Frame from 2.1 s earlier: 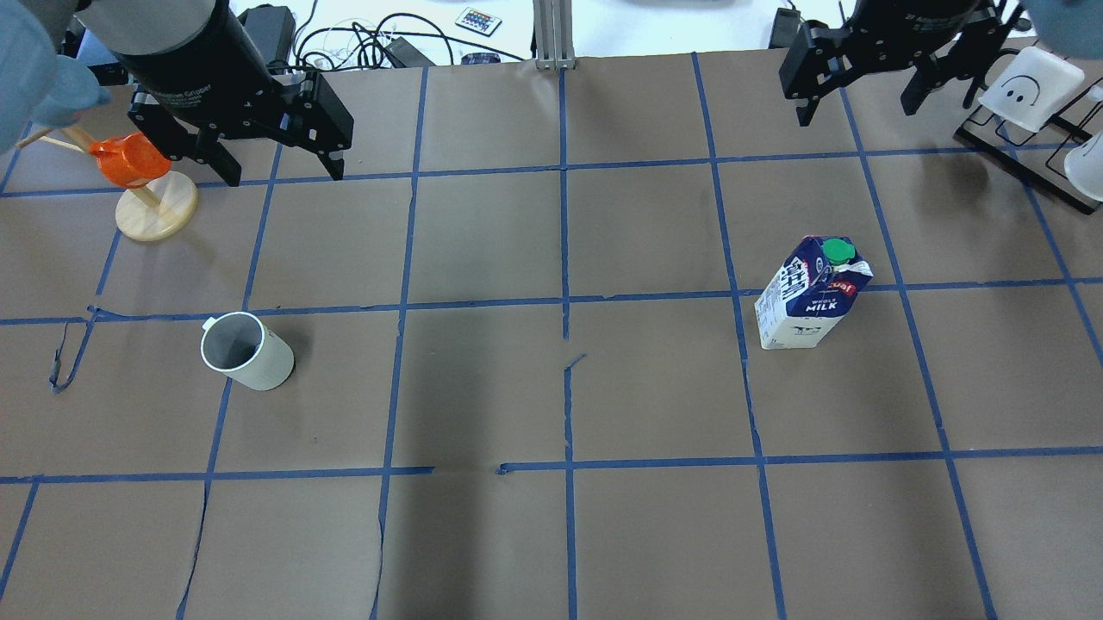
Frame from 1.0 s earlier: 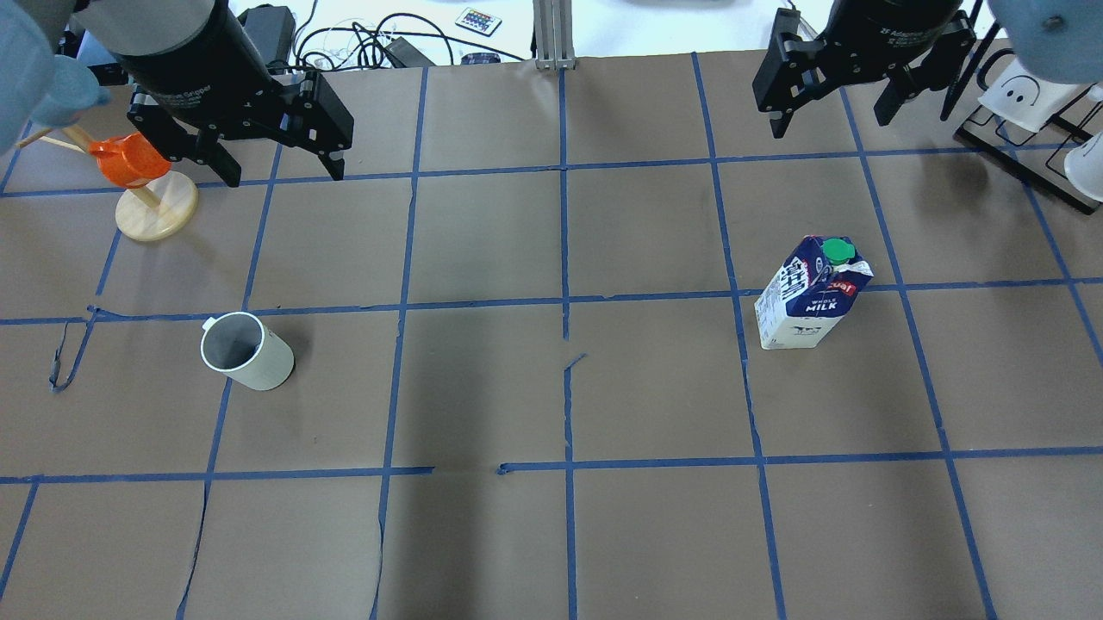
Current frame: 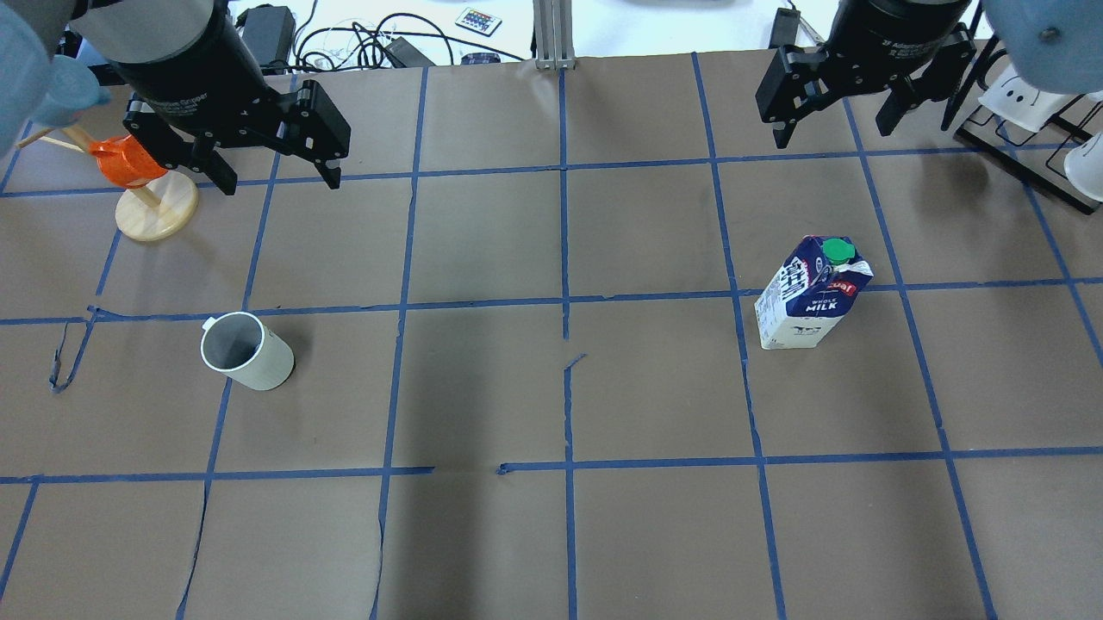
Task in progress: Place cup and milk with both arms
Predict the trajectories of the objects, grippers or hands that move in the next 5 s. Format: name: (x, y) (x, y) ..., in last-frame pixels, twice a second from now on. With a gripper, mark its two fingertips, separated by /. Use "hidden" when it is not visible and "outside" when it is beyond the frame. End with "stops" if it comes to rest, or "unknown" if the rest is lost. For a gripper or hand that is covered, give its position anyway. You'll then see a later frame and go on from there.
white mug: (246, 351) (246, 351) (246, 351) (246, 351) (246, 351) (246, 351) (263, 338) (290, 317) (413, 335) (473, 340) (517, 340)
robot's left gripper: (238, 188)/(333, 180) (234, 192)/(329, 185) (220, 201)/(313, 196) (204, 282)/(283, 281) (234, 333)/(299, 333) (247, 348)/(291, 349) (268, 348)/(272, 348) (308, 309)/(311, 309) (441, 320)/(444, 319) (563, 333)/(566, 332) (589, 331)/(593, 329)

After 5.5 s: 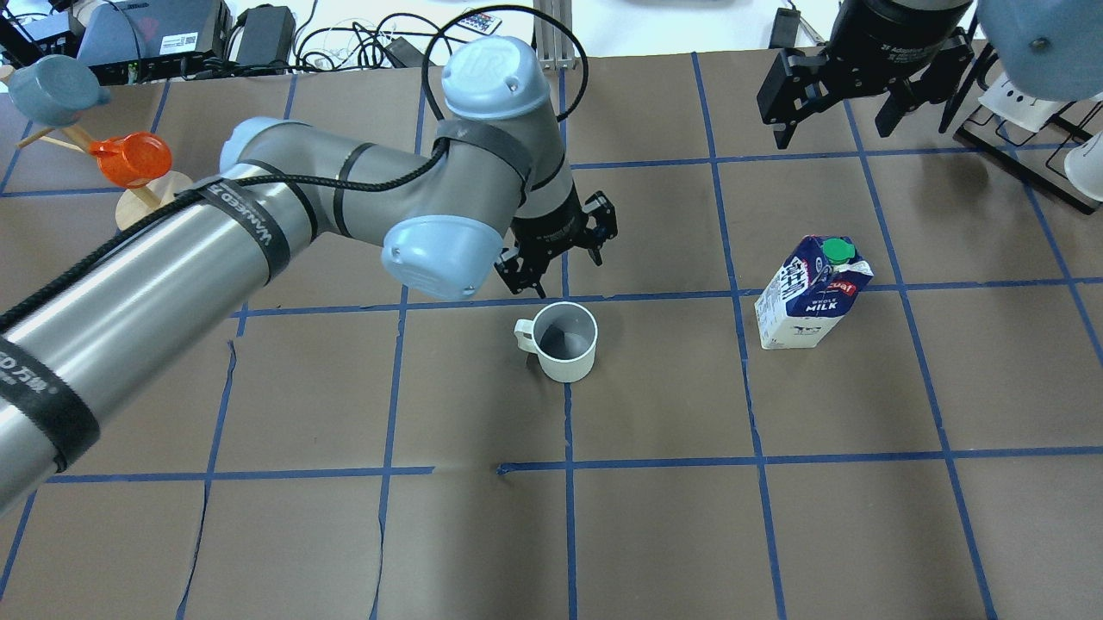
blue and white milk carton: (810, 294) (810, 294) (810, 294) (810, 294) (761, 298) (705, 303) (653, 307) (646, 307) (638, 308) stops
robot's left gripper: (546, 291)/(592, 263) (425, 195)/(501, 173) (338, 186)/(424, 176) (324, 187)/(412, 178) stops
robot's right gripper: (783, 140)/(877, 130) (796, 166)/(878, 166) (785, 244)/(860, 251) (795, 275)/(851, 279) (805, 260)/(830, 261) (731, 250)/(753, 252) (645, 283)/(666, 283) (621, 291)/(641, 290) (622, 295)/(642, 294) (618, 295)/(646, 294) (613, 239)/(686, 240)

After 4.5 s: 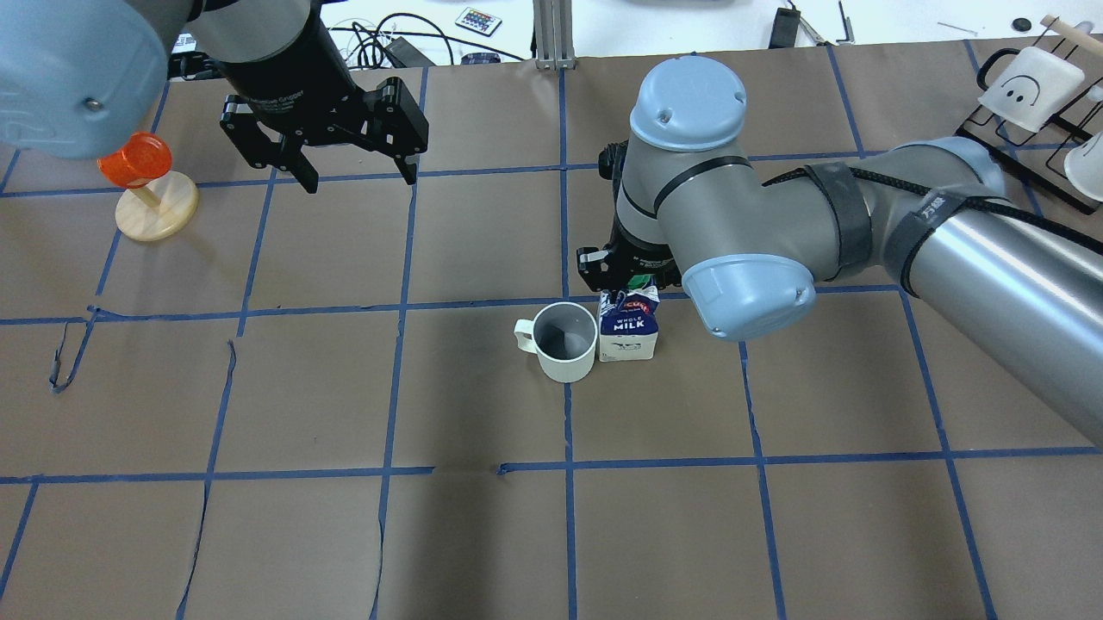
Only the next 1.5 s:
robot's right gripper: (618, 294)/(648, 293) (615, 235)/(689, 236) (735, 120)/(822, 126) (785, 109)/(883, 110)

